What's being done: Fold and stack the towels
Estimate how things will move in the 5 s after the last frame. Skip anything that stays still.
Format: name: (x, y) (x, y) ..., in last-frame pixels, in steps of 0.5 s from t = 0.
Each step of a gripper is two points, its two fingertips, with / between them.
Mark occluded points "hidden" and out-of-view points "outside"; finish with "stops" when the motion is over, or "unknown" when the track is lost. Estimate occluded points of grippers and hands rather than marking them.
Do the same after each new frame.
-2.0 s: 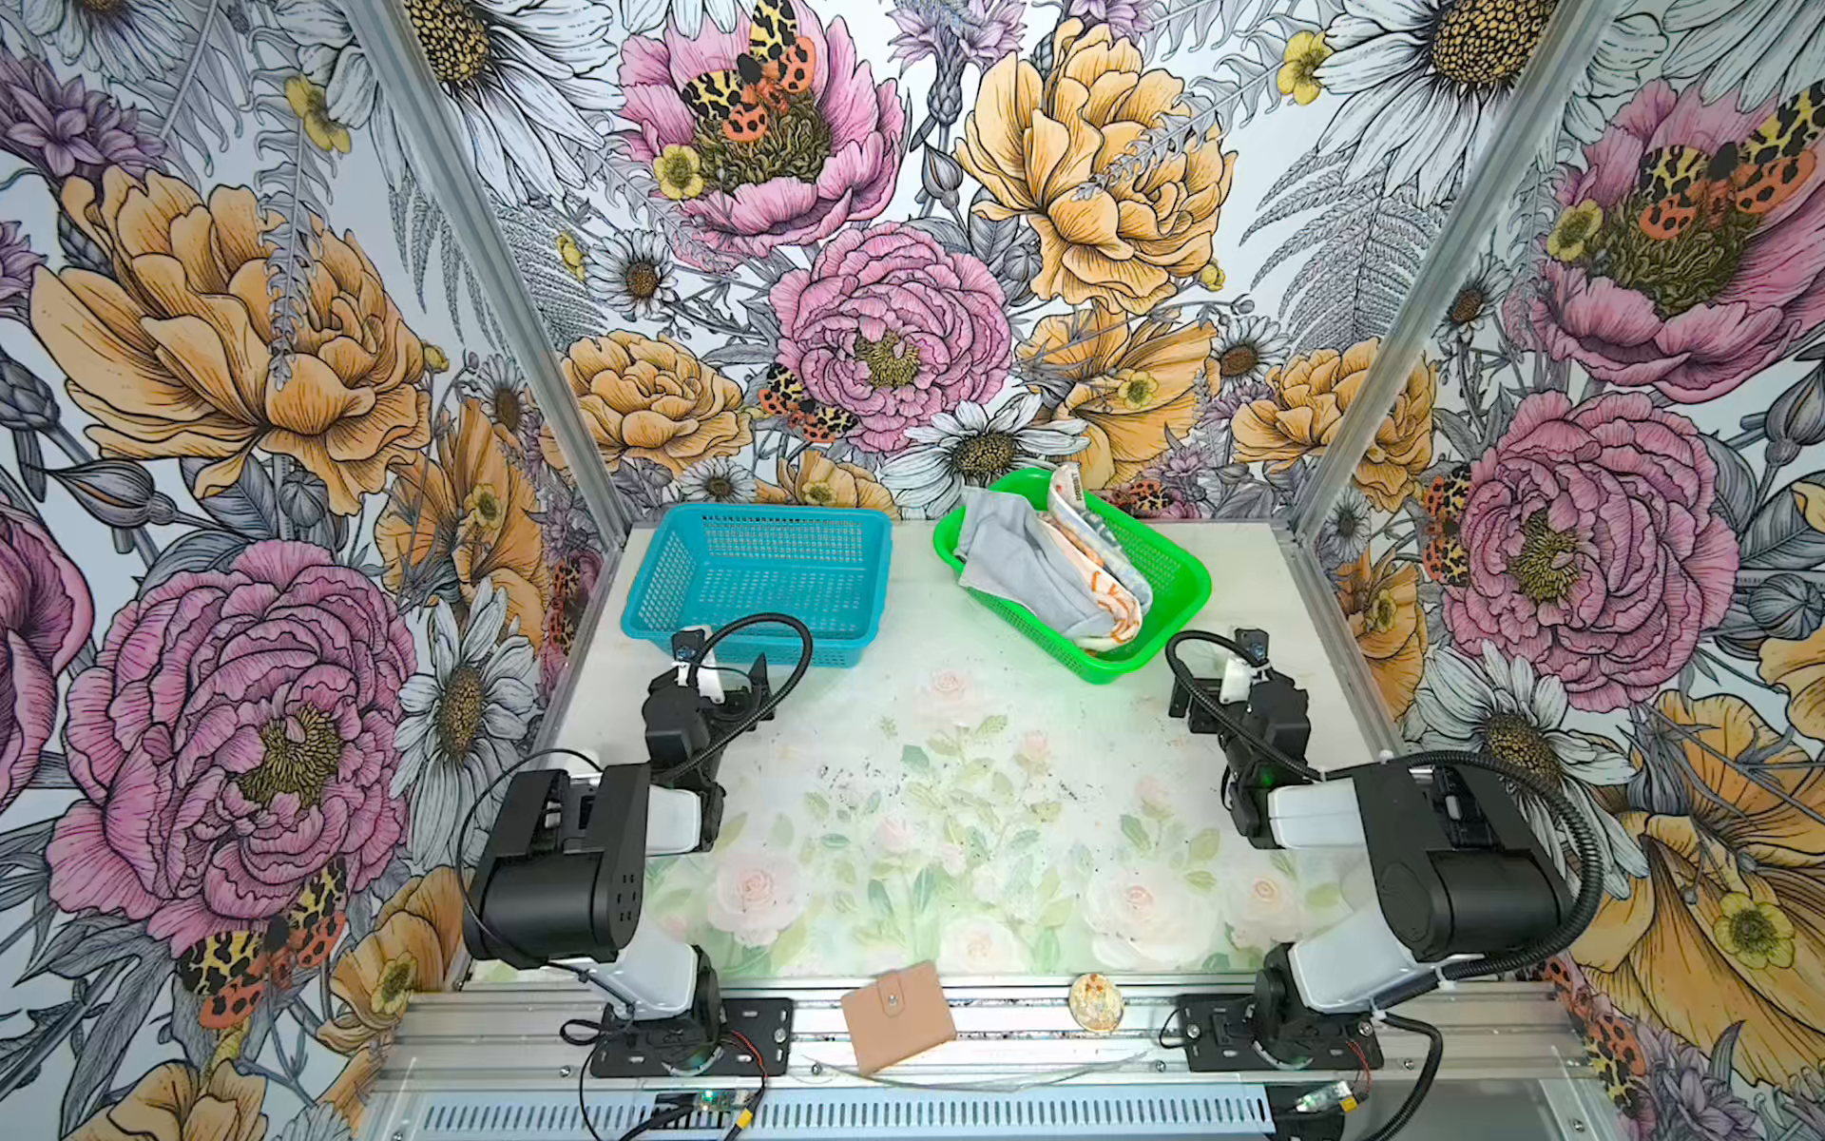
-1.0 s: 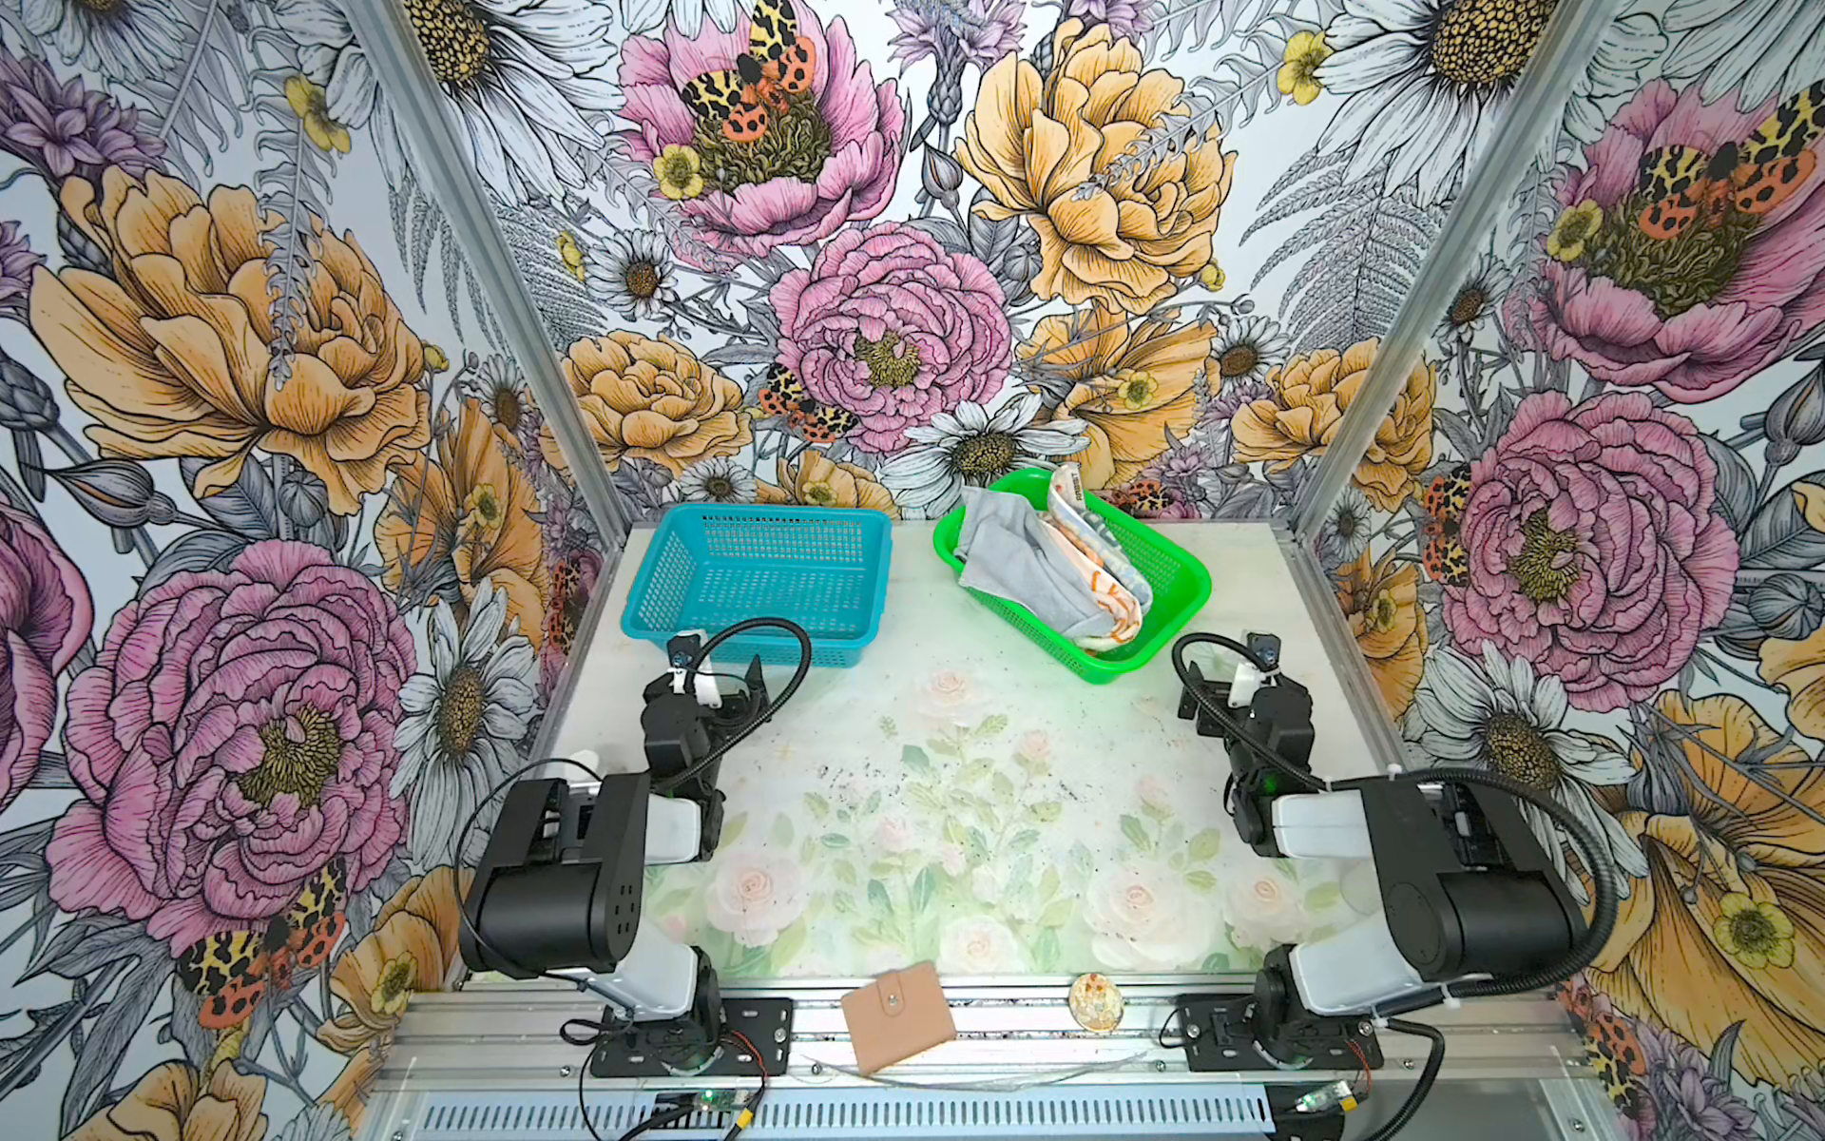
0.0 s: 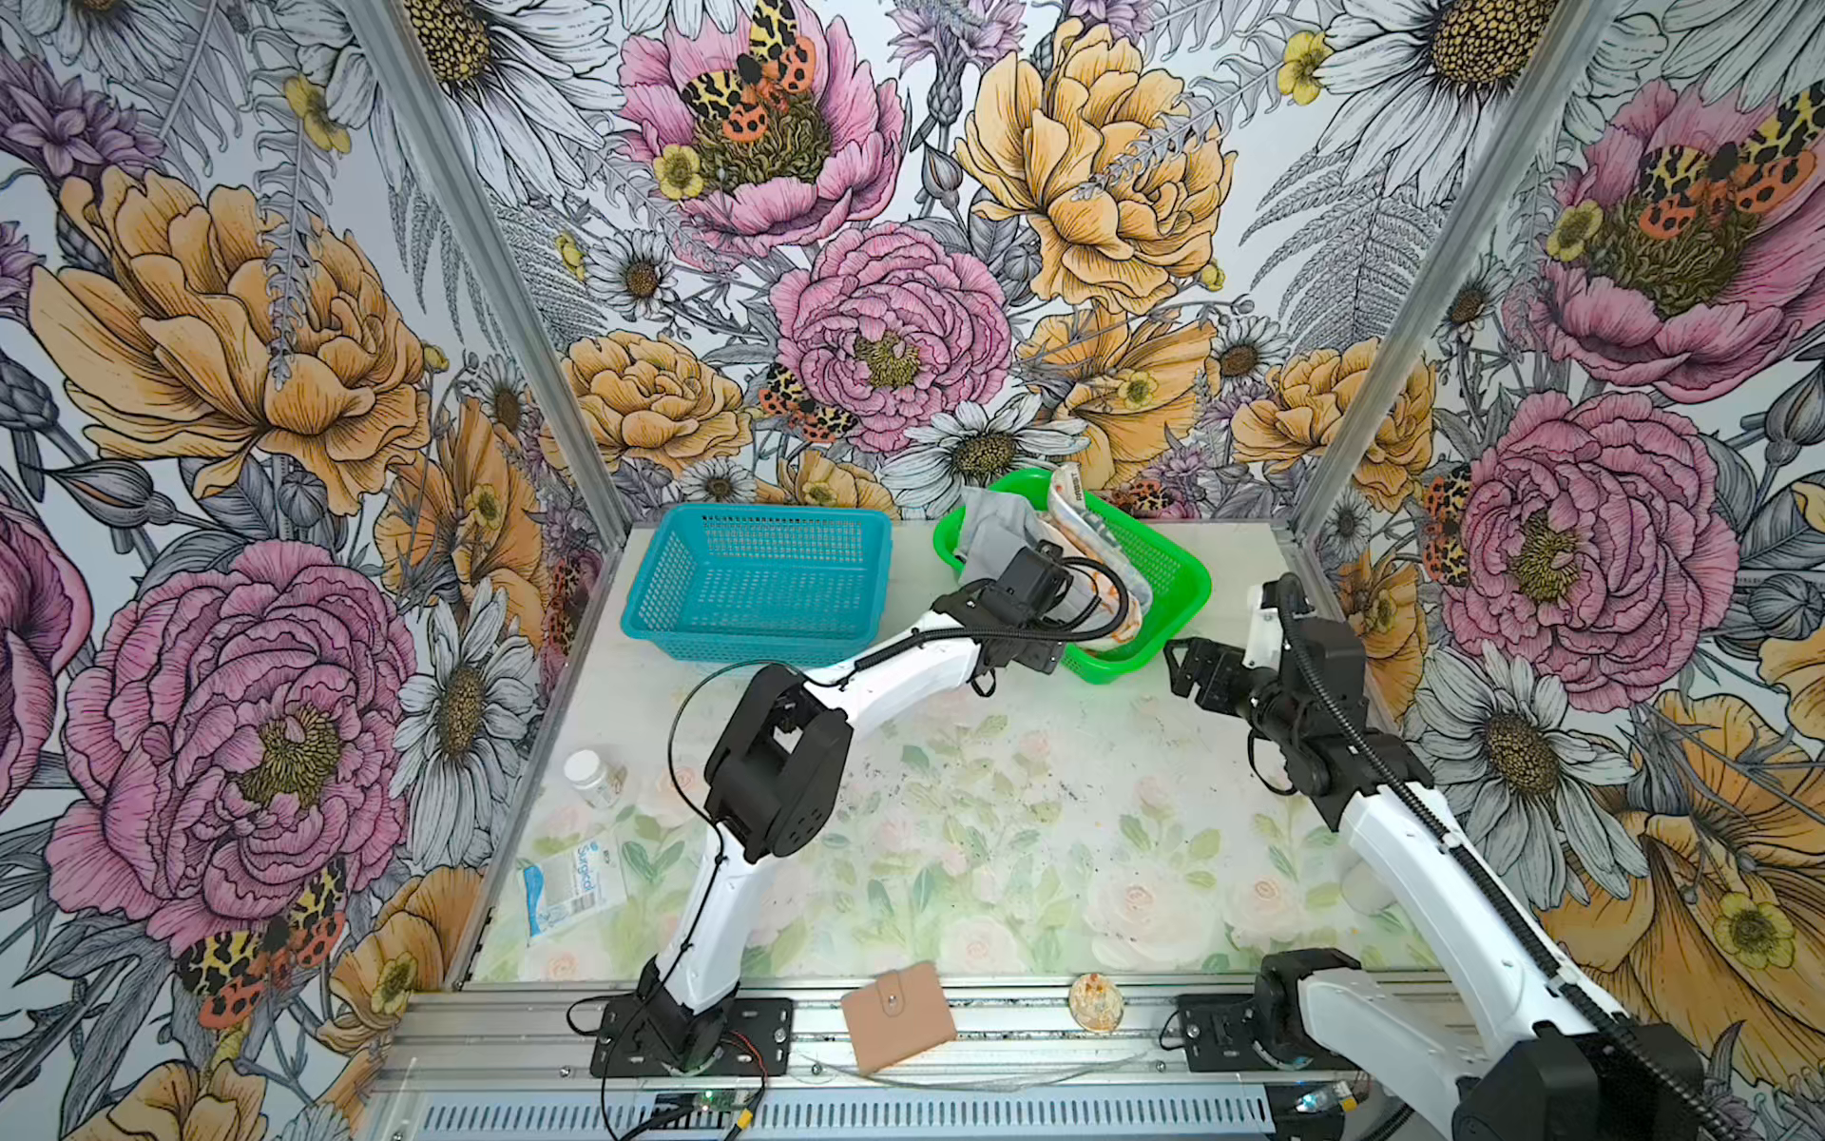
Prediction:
grey towel: (1029, 562) (1029, 562) (1029, 562) (1029, 562) (1032, 555) (1012, 540) (951, 580) (913, 652) (801, 715) (804, 790) (821, 779)
left gripper: (1024, 582)/(1075, 602) (1027, 548)/(1078, 568) (1032, 562)/(1069, 579) (1044, 569)/(1057, 577) (1049, 536)/(1057, 540) (1015, 458)/(1024, 461) (898, 463)/(906, 466) (821, 589)/(829, 592) (733, 566)/(742, 572) (850, 613)/(858, 616) (884, 639)/(893, 642)
right gripper: (1163, 648)/(1175, 682) (1098, 633)/(1109, 665) (1086, 610)/(1095, 645) (1091, 613)/(1100, 647) (1117, 616)/(1128, 652) (1135, 609)/(1143, 645) (1118, 613)/(1124, 648) (1080, 616)/(1086, 649) (1064, 628)/(1072, 657) (1049, 630)/(1058, 659) (1046, 633)/(1055, 662)

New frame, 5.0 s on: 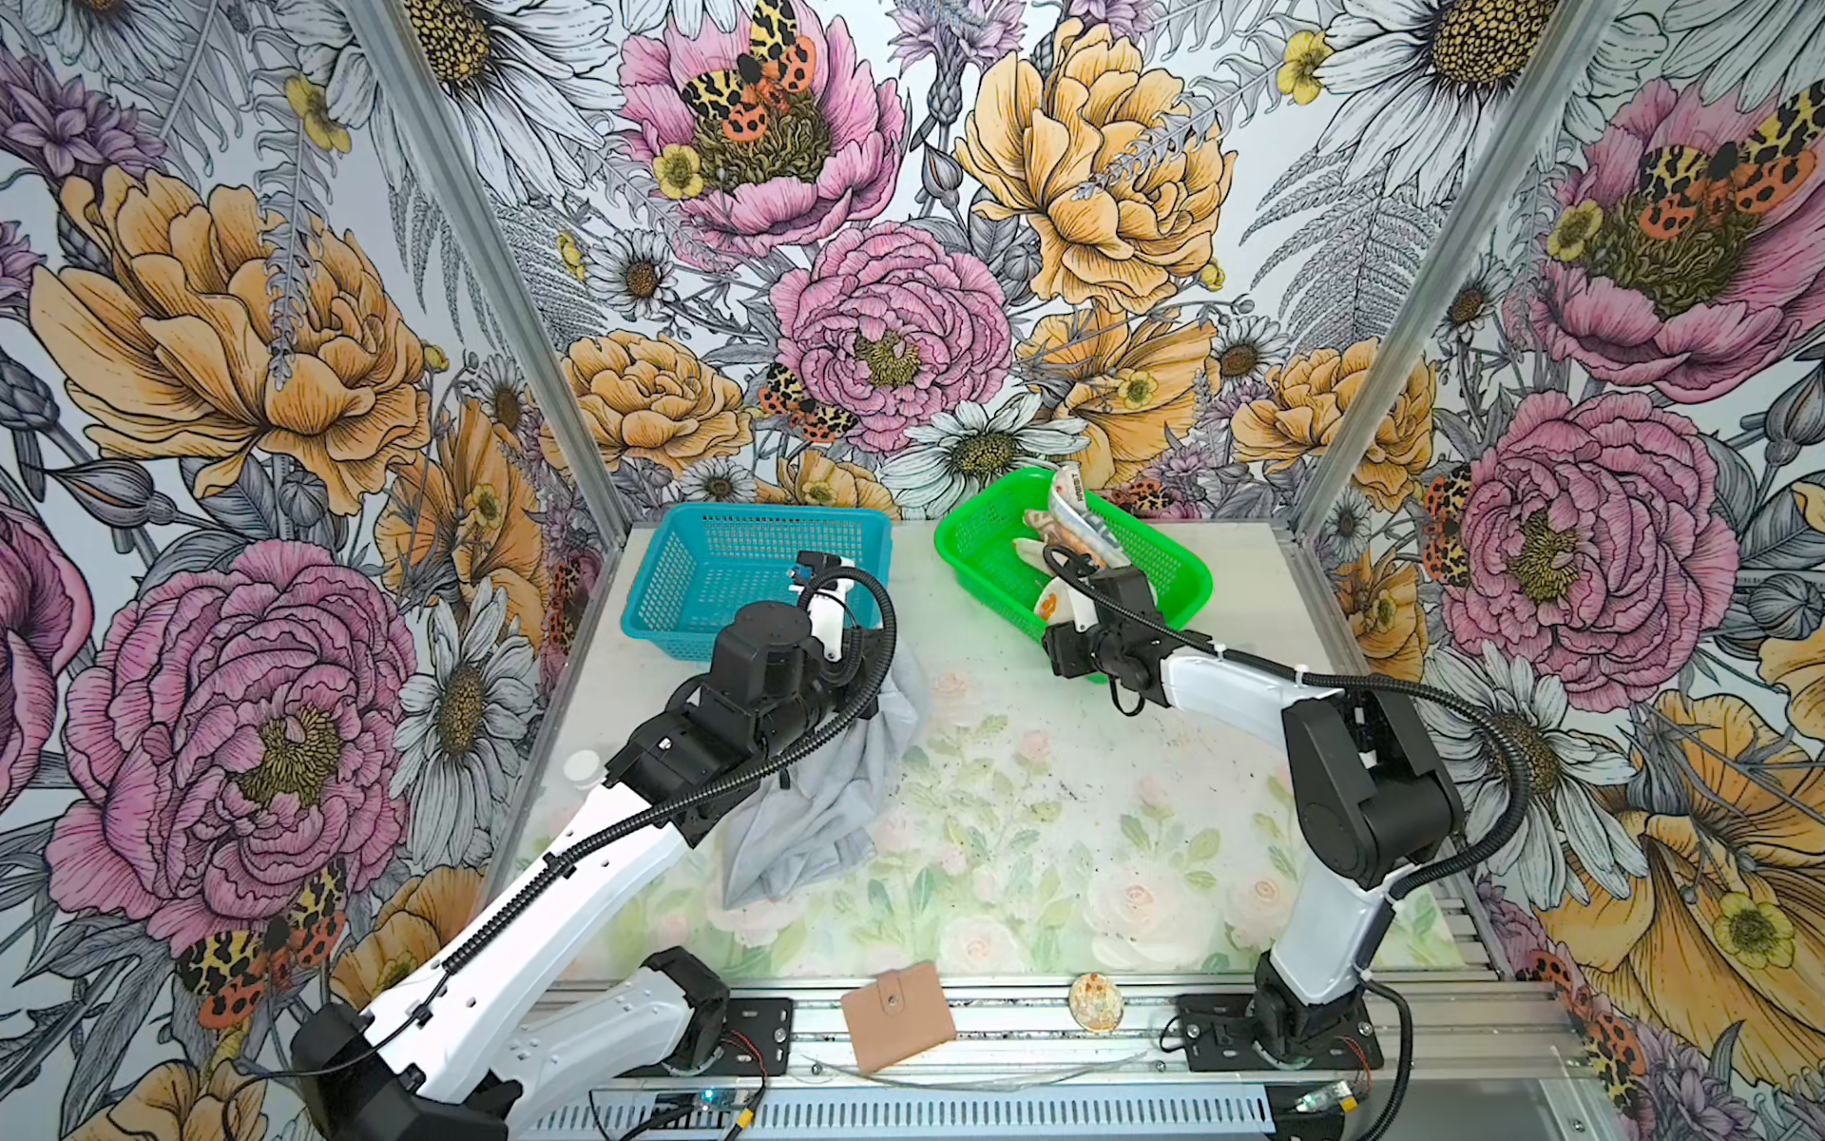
grey towel: (821, 779) (830, 779) (831, 780) (833, 782) (839, 774) (873, 739) (1018, 676) (998, 745) stops
green plastic basket: (1072, 573) (1152, 582) (1234, 593) (1280, 599) stops
orange and white patterned towel: (1089, 573) (1158, 582) (1234, 598) (1273, 608) stops
left gripper: (884, 639)/(893, 642) (890, 642)/(898, 645) (902, 648)/(911, 650) (916, 653)/(924, 656) (925, 641)/(934, 644) (961, 582)/(969, 585) (1012, 542)/(1021, 545) (955, 656)/(995, 673) (930, 645)/(987, 662) (881, 625)/(935, 633) (864, 682)/(910, 699)
right gripper: (1046, 633)/(1055, 662) (1075, 622)/(1081, 650) (1137, 615)/(1143, 644) (1176, 618)/(1181, 646) (1170, 612)/(1173, 641) (1118, 605)/(1123, 636) (1118, 619)/(1123, 650) (1104, 653)/(1112, 679) (1095, 662)/(1106, 690) (1055, 687)/(1072, 716) (1029, 693)/(1046, 719)

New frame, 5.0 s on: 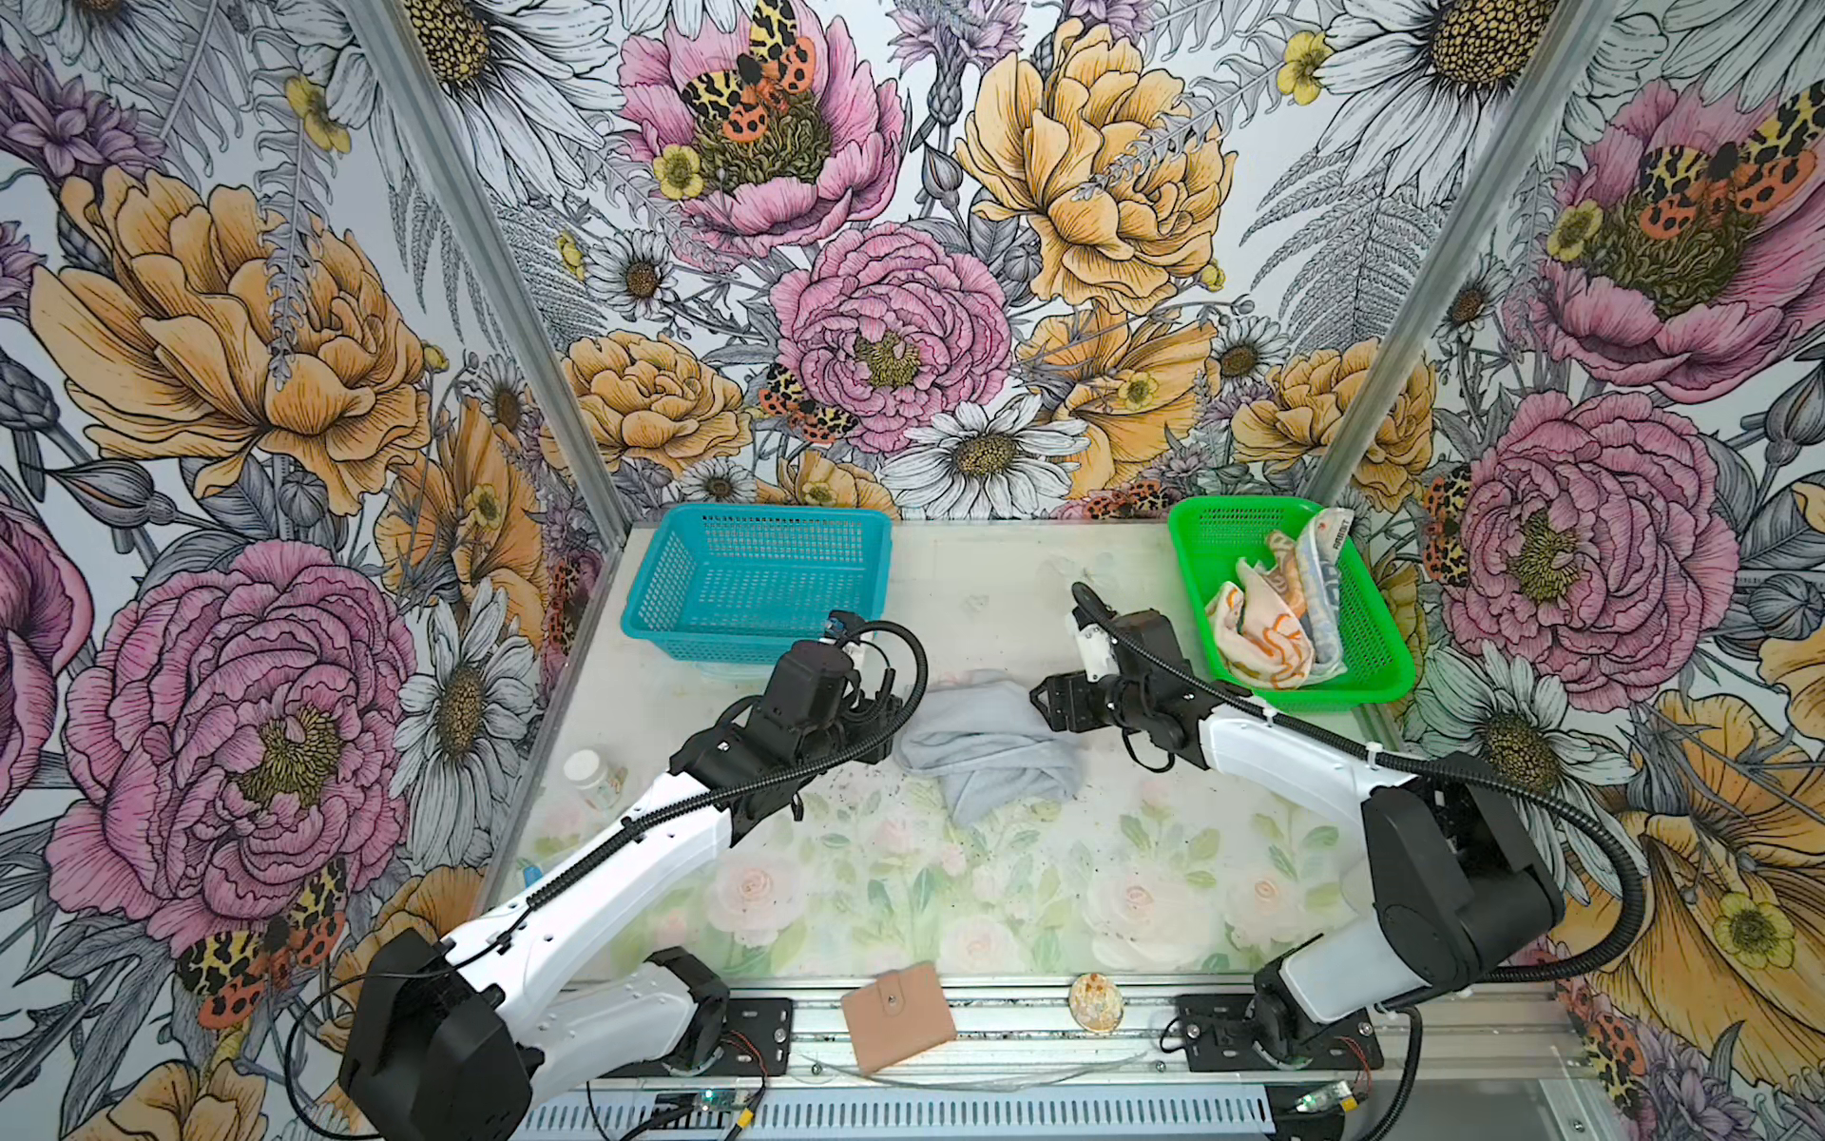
left gripper: (864, 682)/(910, 699) (864, 687)/(915, 705) (859, 687)/(911, 705) (858, 687)/(910, 705) (868, 695)/(917, 712) (875, 699)/(924, 716) (874, 698)/(923, 715) (865, 688)/(913, 705) (821, 645)/(883, 659) stops
right gripper: (1029, 693)/(1046, 719) (1052, 716)/(1069, 742) (1074, 714)/(1084, 737) (1069, 679)/(1084, 707) (1081, 734)/(1098, 755) (1078, 745)/(1091, 760) (1070, 740)/(1076, 749) (1077, 710)/(1080, 718) (1115, 641)/(1118, 650) (1134, 586)/(1137, 594) (1127, 582)/(1130, 590)

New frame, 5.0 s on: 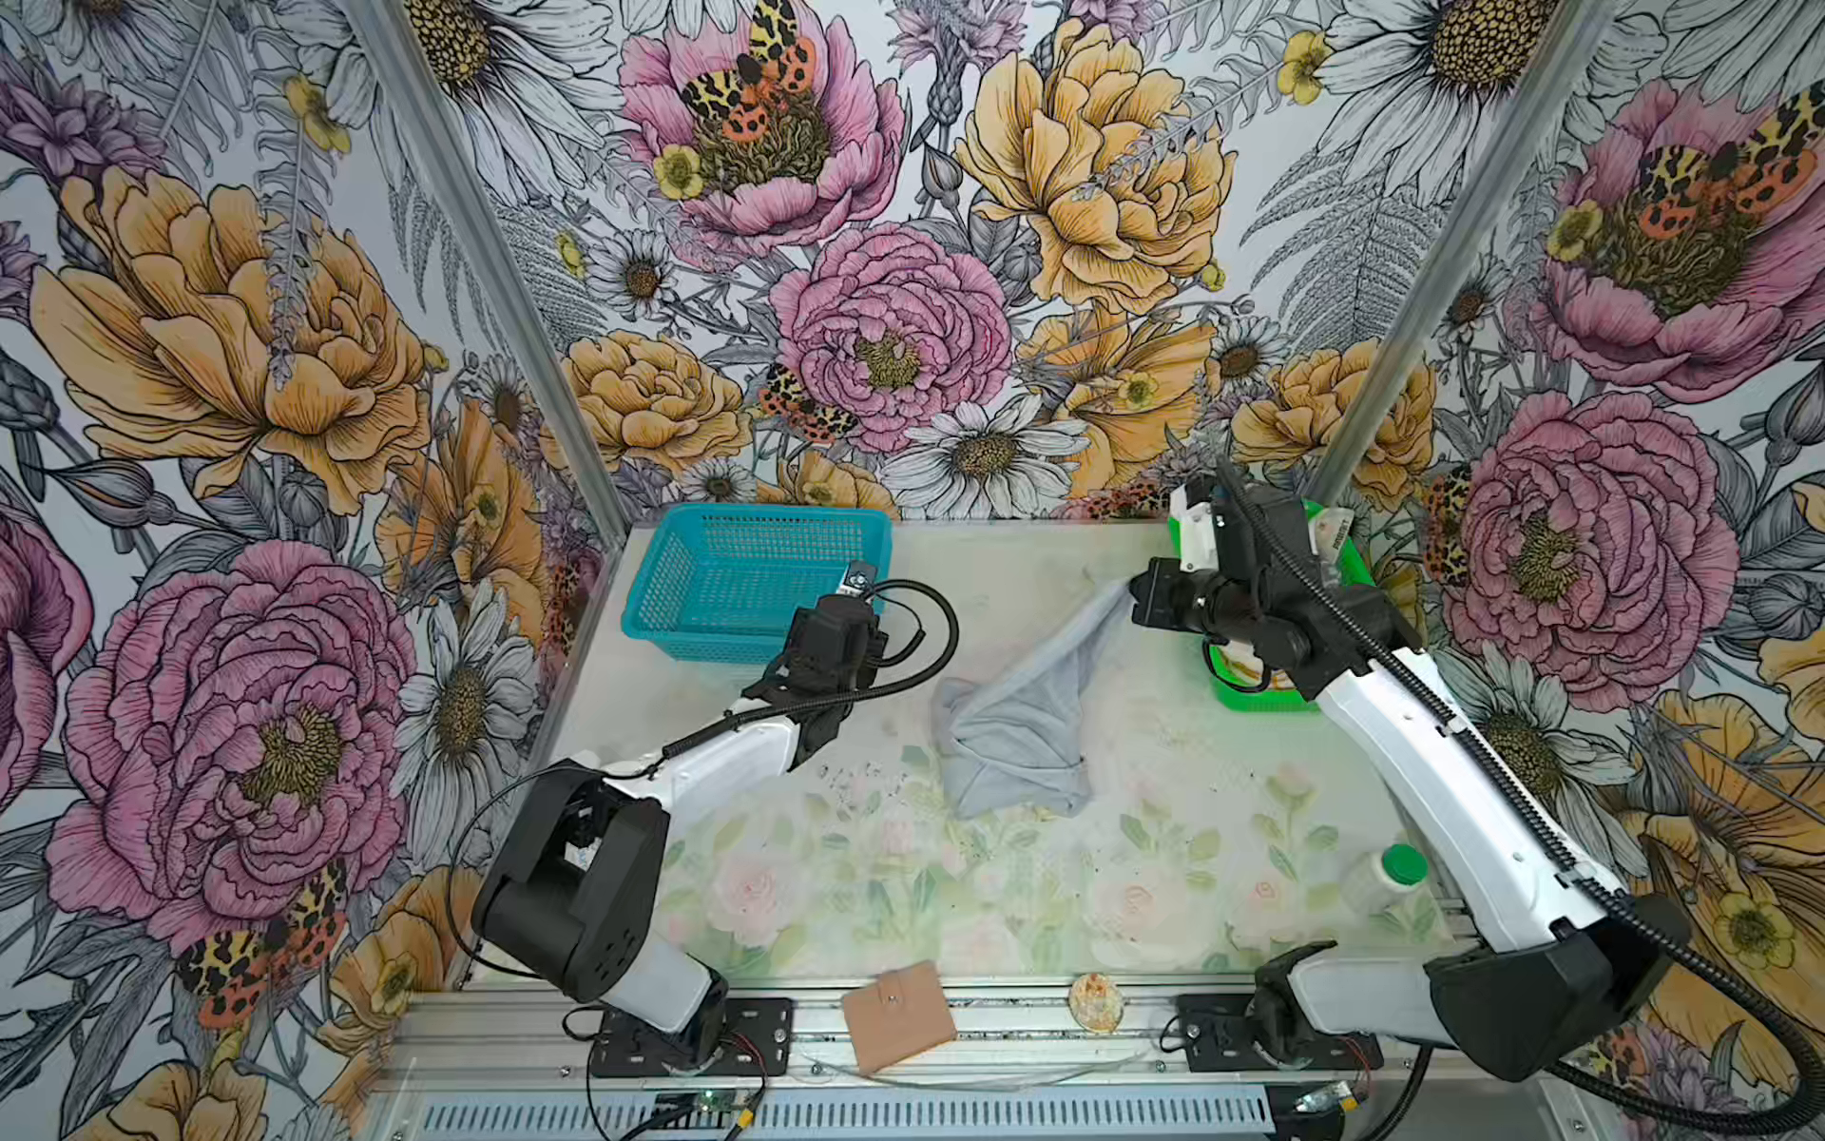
left gripper: (818, 639)/(881, 650) (862, 651)/(915, 664) (915, 664)/(958, 679) (926, 669)/(972, 683) (952, 687)/(998, 701) (950, 662)/(995, 676) (957, 683)/(999, 699) (965, 705)/(1005, 720) (984, 698)/(1034, 716) (967, 733)/(1018, 719) (965, 755)/(1007, 741)
right gripper: (1126, 582)/(1129, 590) (1126, 619)/(1129, 628) (1126, 658)/(1129, 667) (1127, 691)/(1132, 699) (1135, 727)/(1138, 735) (1141, 716)/(1144, 725) (1141, 723)/(1144, 732) (1138, 730)/(1141, 738) (1147, 698)/(1149, 706) (1154, 690)/(1157, 698) (1153, 704)/(1156, 713)

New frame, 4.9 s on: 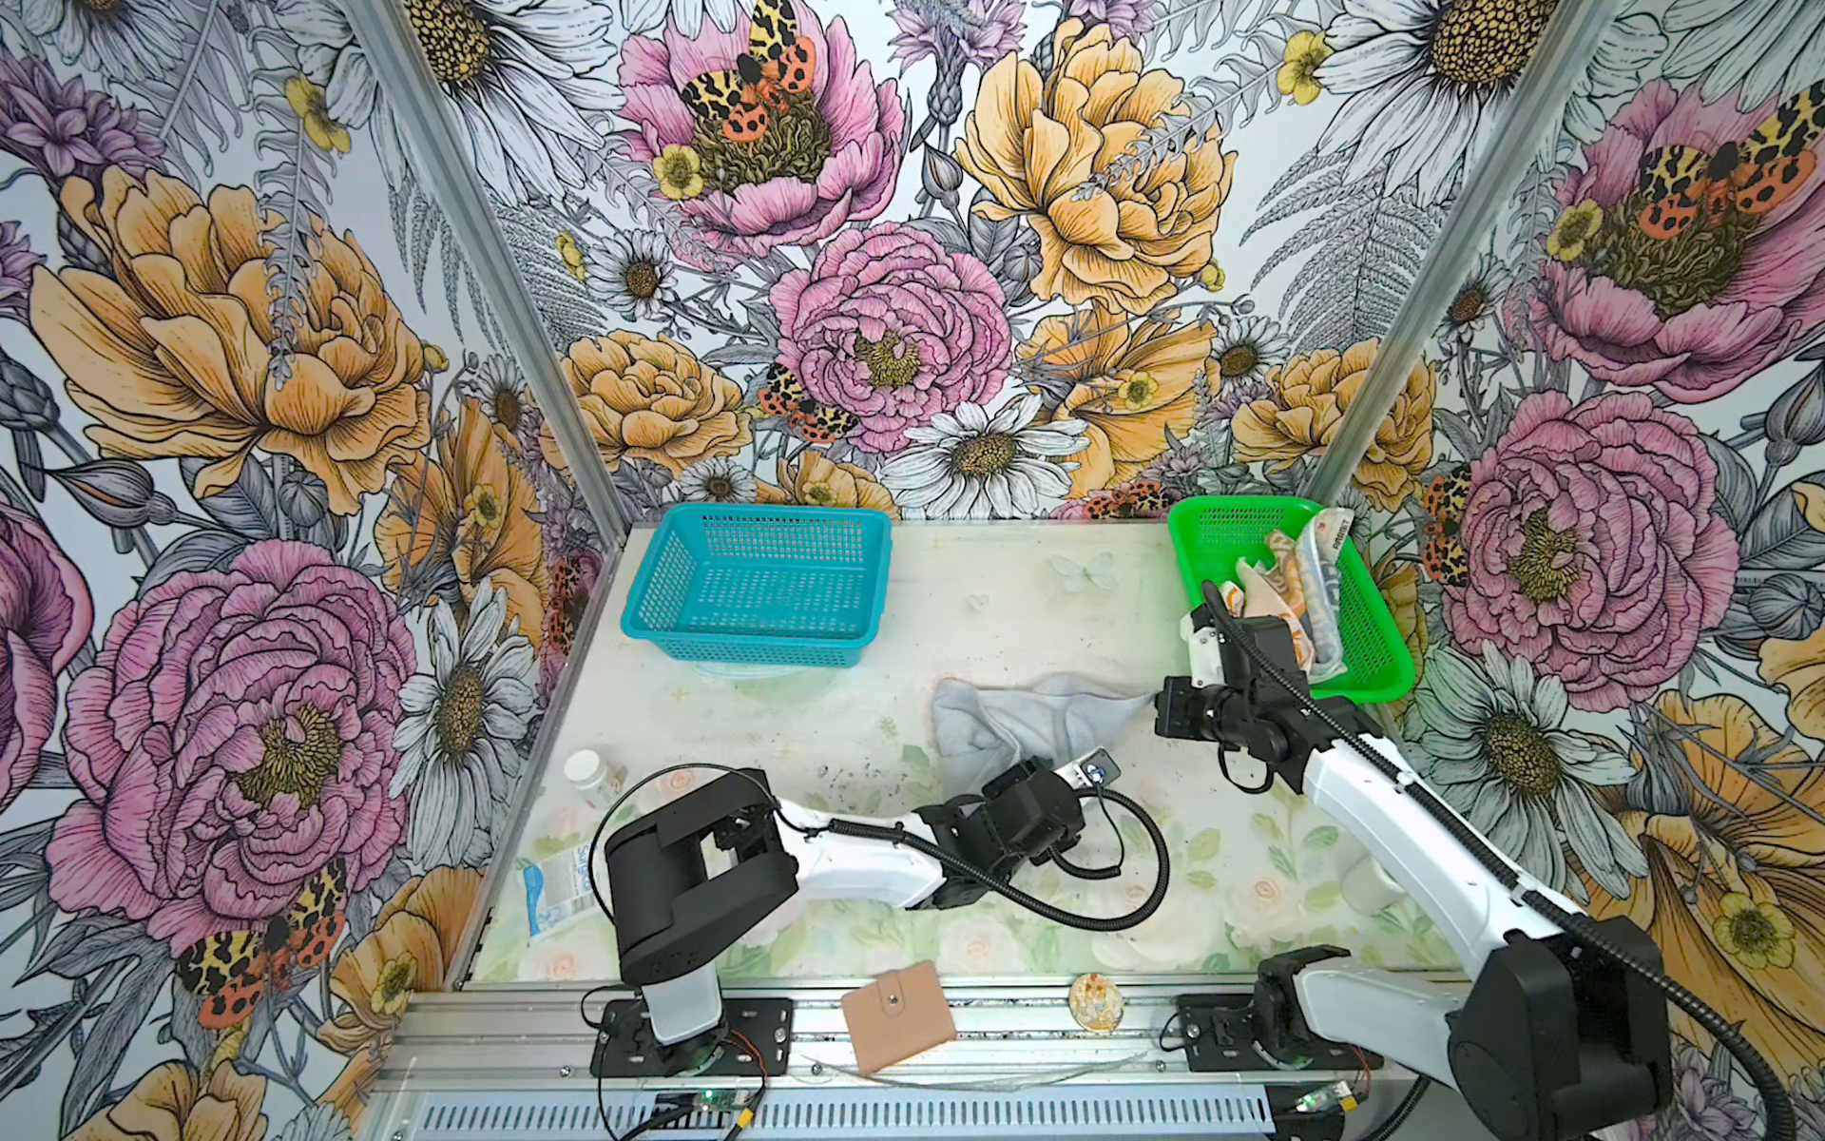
left gripper: (961, 796)/(1004, 773) (975, 642)/(1015, 653) (954, 679)/(992, 689) (947, 702)/(983, 710) (961, 702)/(996, 710) (969, 702)/(1004, 710) (975, 702)/(1009, 707) (975, 710)/(1007, 716) (975, 712)/(1007, 718) (977, 715)/(1007, 721) (983, 692)/(1012, 699)
right gripper: (1152, 696)/(1155, 705) (1158, 727)/(1161, 736) stops

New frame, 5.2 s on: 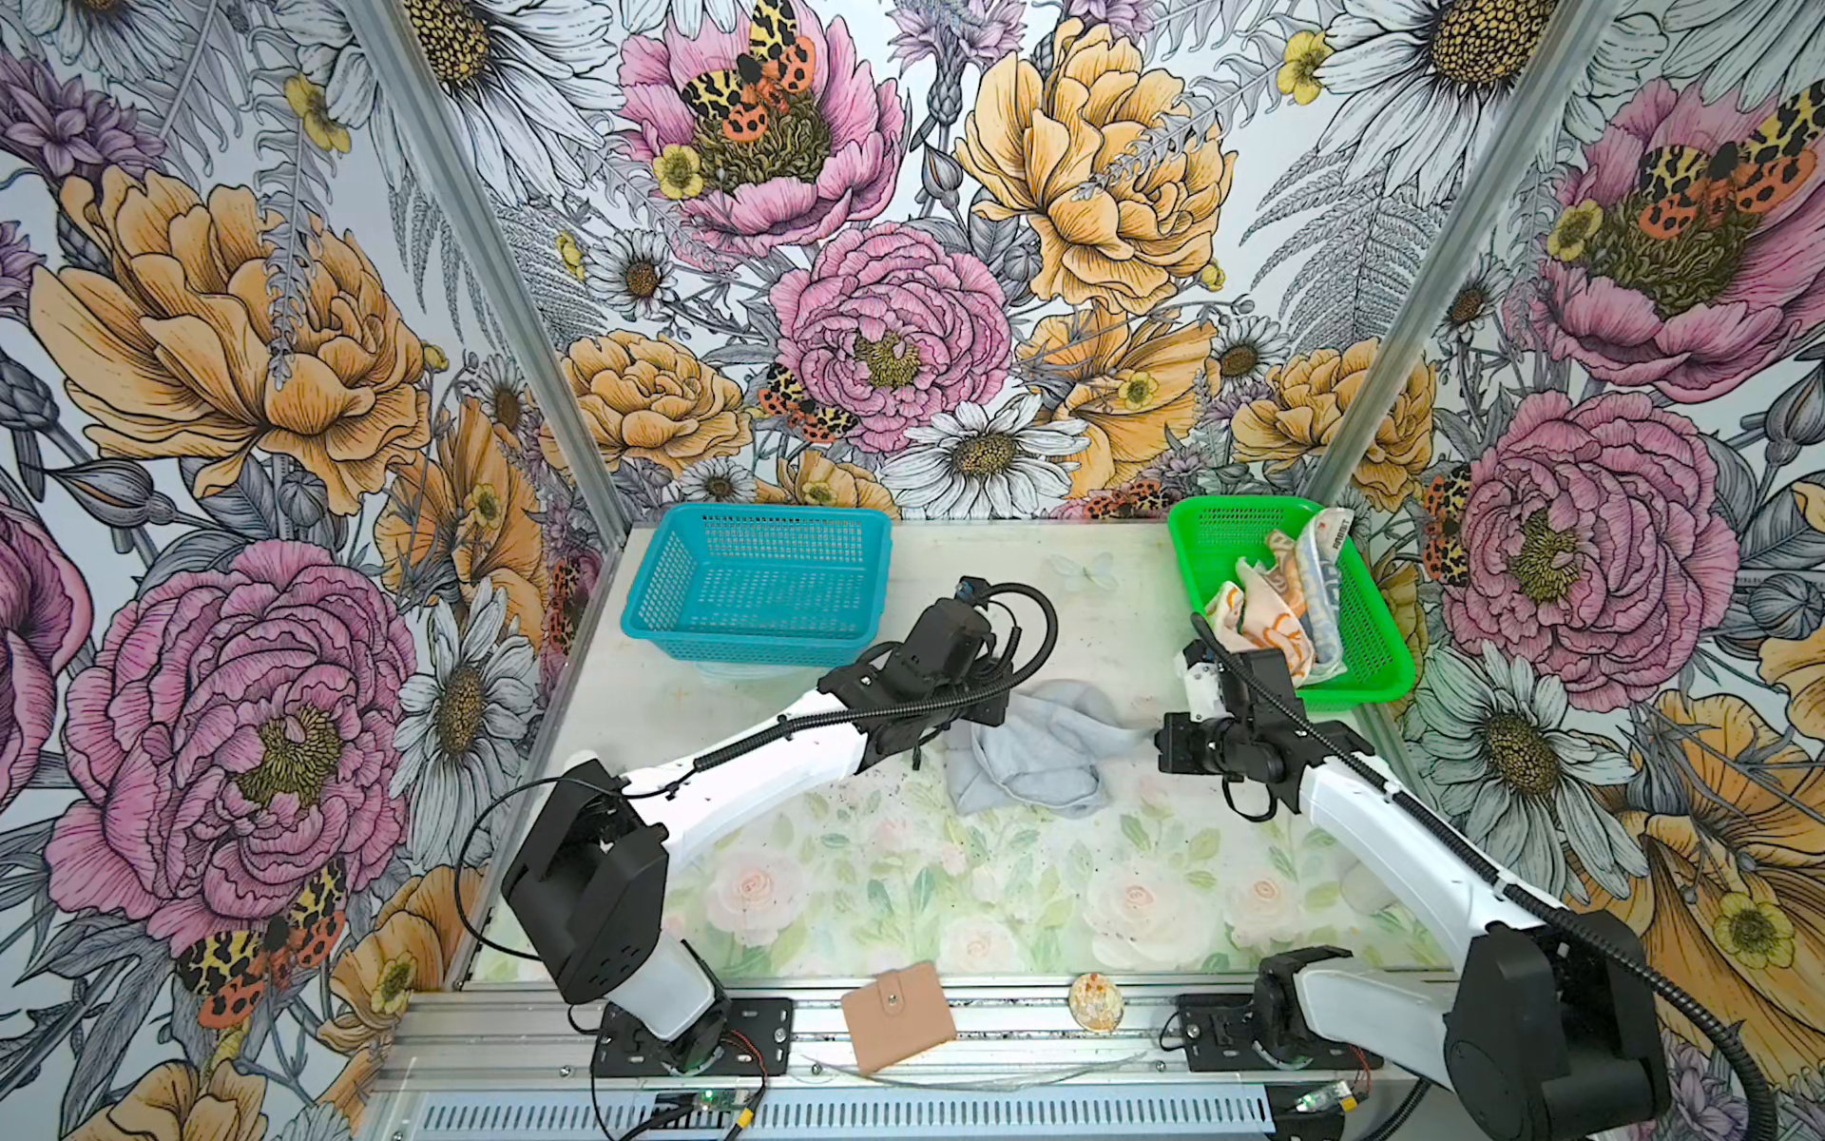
grey towel: (1032, 747) (1029, 747) (1029, 748) (1027, 750) (1027, 750) (1022, 711) (1024, 661) (1029, 611) (1034, 574) (1044, 590) (1055, 599)
left gripper: (987, 676)/(1015, 685) (958, 749)/(988, 764) (947, 786)/(973, 797) (947, 768)/(961, 775) (947, 755)/(956, 759) (938, 641)/(946, 644) (892, 547)/(902, 552) (839, 465)/(849, 472) (792, 409)/(803, 418) (773, 458)/(782, 469) (750, 491)/(761, 502)
right gripper: (1155, 733)/(1158, 742) (1150, 738)/(1152, 747) (1146, 745)/(1149, 753) (1146, 745)/(1149, 753) (1146, 745)/(1149, 753) (1146, 633)/(1149, 641) (1213, 512)/(1211, 521) (1296, 395)/(1289, 406) (1379, 308)/(1367, 319) (1460, 335)/(1447, 346) (1526, 351)/(1511, 362)

